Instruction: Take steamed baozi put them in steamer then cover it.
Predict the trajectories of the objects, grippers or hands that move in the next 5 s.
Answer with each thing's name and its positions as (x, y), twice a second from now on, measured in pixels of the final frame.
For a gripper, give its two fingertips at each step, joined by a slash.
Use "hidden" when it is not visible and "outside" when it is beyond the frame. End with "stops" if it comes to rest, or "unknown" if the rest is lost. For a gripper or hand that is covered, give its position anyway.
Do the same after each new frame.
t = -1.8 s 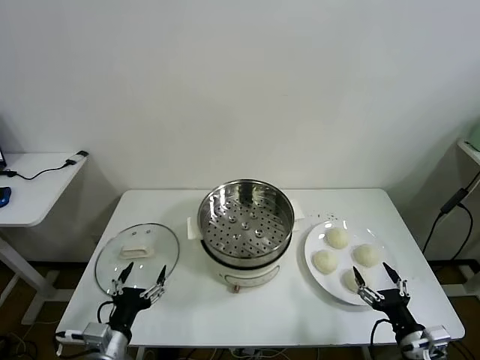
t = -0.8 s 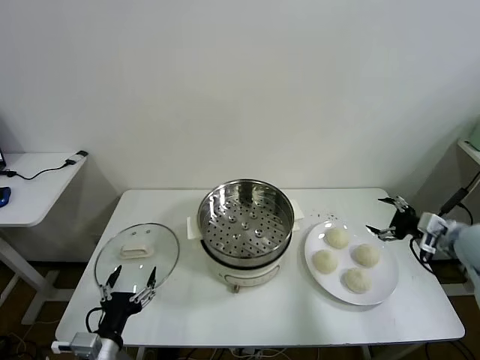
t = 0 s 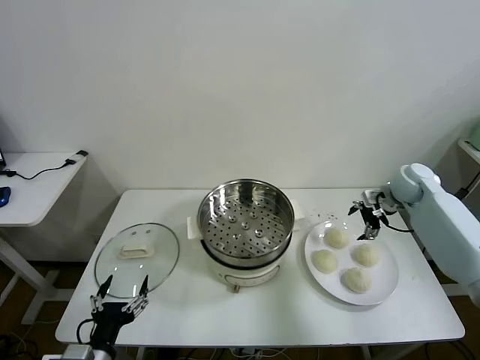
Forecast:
white baozi: (337, 238) (337, 238) (337, 238) (337, 231) (337, 225) (317, 210) (283, 191) (254, 178) (248, 191) (243, 201) (242, 203)
robot's right gripper: (348, 220)/(356, 244) (338, 225)/(347, 249) (335, 228)/(343, 251) (334, 230)/(341, 250) (335, 222)/(341, 239) (310, 175)/(317, 192) (261, 159)/(275, 174) (242, 181)/(262, 188) (237, 192)/(256, 197) (234, 201)/(253, 206) (232, 197)/(257, 204)

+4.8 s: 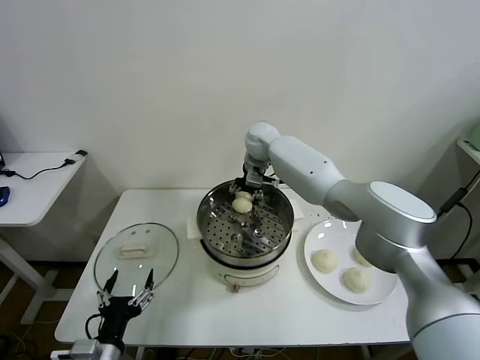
white baozi: (325, 261) (325, 261) (325, 261) (325, 261) (325, 261) (325, 261) (325, 261) (325, 261) (326, 260) (308, 249) (279, 230)
robot's left gripper: (117, 271)/(152, 269) (118, 271)/(152, 269) (124, 266)/(158, 266) (127, 266)/(161, 267) (127, 272)/(161, 272) (127, 273)/(161, 273) (127, 273)/(160, 274) (126, 274)/(159, 274) (126, 274)/(160, 274) (126, 269)/(159, 269) (122, 265)/(156, 265)
robot's right gripper: (232, 199)/(255, 205) (234, 190)/(260, 198) (264, 181)/(290, 198) (326, 195)/(339, 222) (334, 223)/(340, 250) (327, 243)/(332, 269) (323, 249)/(328, 275) (321, 250)/(326, 276) (324, 253)/(328, 273) (330, 221)/(334, 241) (301, 184)/(305, 203)

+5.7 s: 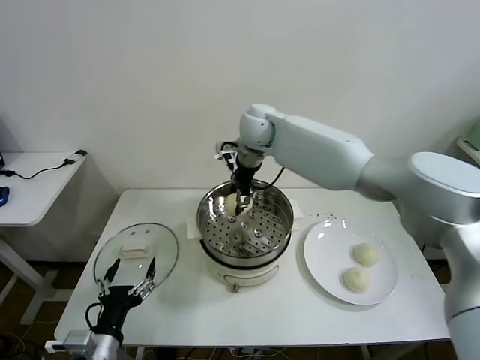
white baozi: (237, 205) (228, 217) (220, 229) stops
white baozi: (357, 280) (357, 280) (357, 280) (357, 280) (357, 280) (357, 280) (357, 280) (357, 280) (358, 279) (341, 249) (311, 200)
robot's left gripper: (119, 260)/(154, 258) (120, 257)/(154, 256) (122, 258)/(155, 256) (124, 259)/(158, 258) (126, 266)/(159, 265) (127, 275)/(160, 274) (126, 279)/(159, 278) (127, 280)/(160, 279) (128, 280)/(161, 279) (129, 275)/(162, 274) (126, 266)/(160, 264)
robot's right gripper: (230, 201)/(233, 220) (218, 218)/(221, 236) (223, 208)/(227, 232) (276, 177)/(281, 202) (329, 204)/(336, 230) (343, 242)/(352, 268) (352, 265)/(361, 292) (354, 270)/(363, 297) (355, 272)/(362, 294) (354, 246)/(360, 266) (306, 185)/(315, 204)

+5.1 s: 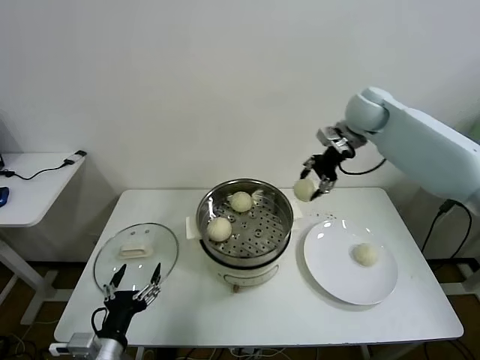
white baozi: (305, 190) (263, 205) (250, 231) (246, 245) stops
robot's left gripper: (126, 265)/(159, 264) (126, 263)/(159, 260) (125, 259)/(159, 256) (125, 258)/(158, 255) (126, 259)/(159, 256) (132, 257)/(165, 255) (136, 259)/(168, 258) (134, 267)/(167, 266) (133, 273)/(166, 272) stops
robot's right gripper: (292, 184)/(304, 202) (250, 207)/(272, 214) (237, 234)/(259, 233) (233, 251)/(256, 248) (233, 234)/(263, 233) (286, 187)/(314, 204) (356, 195)/(366, 221) (371, 223)/(377, 249) (366, 237)/(371, 262) (361, 241)/(367, 265) (362, 245)/(368, 269)

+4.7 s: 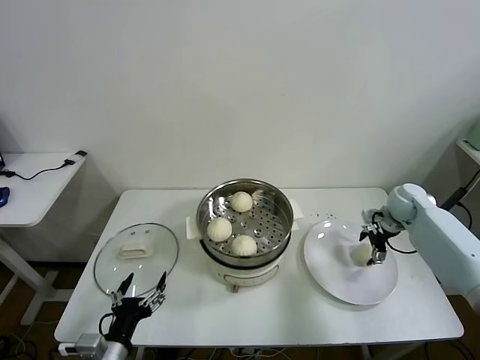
white baozi: (366, 254) (367, 253) (363, 244) (337, 207) (296, 181) (271, 191) (268, 205) (265, 216) stops
robot's left gripper: (133, 274)/(165, 273) (134, 274)/(165, 272) (135, 273)/(166, 272) (130, 265)/(162, 264) (128, 259)/(160, 258) (126, 257)/(159, 255) (127, 258)/(160, 256) (128, 259)/(160, 256) (128, 259)/(160, 257) (129, 259)/(161, 256) (126, 251)/(158, 247)
robot's right gripper: (362, 243)/(368, 267) (362, 245)/(368, 268) (363, 241)/(368, 259) (330, 196)/(335, 214) (287, 174)/(294, 191) (267, 188)/(274, 204) (263, 205)/(271, 221) (263, 212)/(270, 228) (262, 207)/(271, 229) (272, 179)/(278, 203) (296, 136)/(289, 161)

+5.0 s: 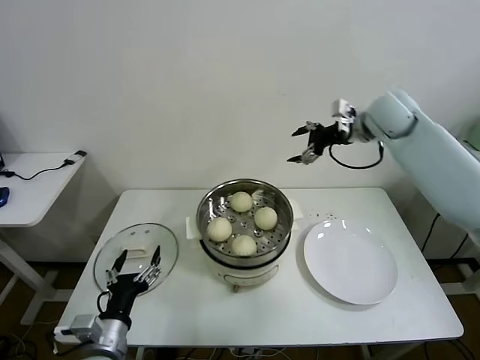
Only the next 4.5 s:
robot's left gripper: (126, 251)/(158, 247) (123, 249)/(156, 245) (109, 243)/(144, 241) (102, 238)/(129, 250) (123, 238)/(135, 256) (123, 240)/(129, 259) (121, 233)/(127, 252) (121, 228)/(127, 246) (120, 222)/(129, 239) (122, 225)/(128, 236)
robot's right gripper: (296, 136)/(289, 161) (338, 121)/(314, 139) (397, 178)/(369, 177) (419, 216)/(390, 208) (424, 225)/(395, 216) (428, 228)/(399, 218) (430, 232)/(401, 222) (431, 235)/(402, 225) stops

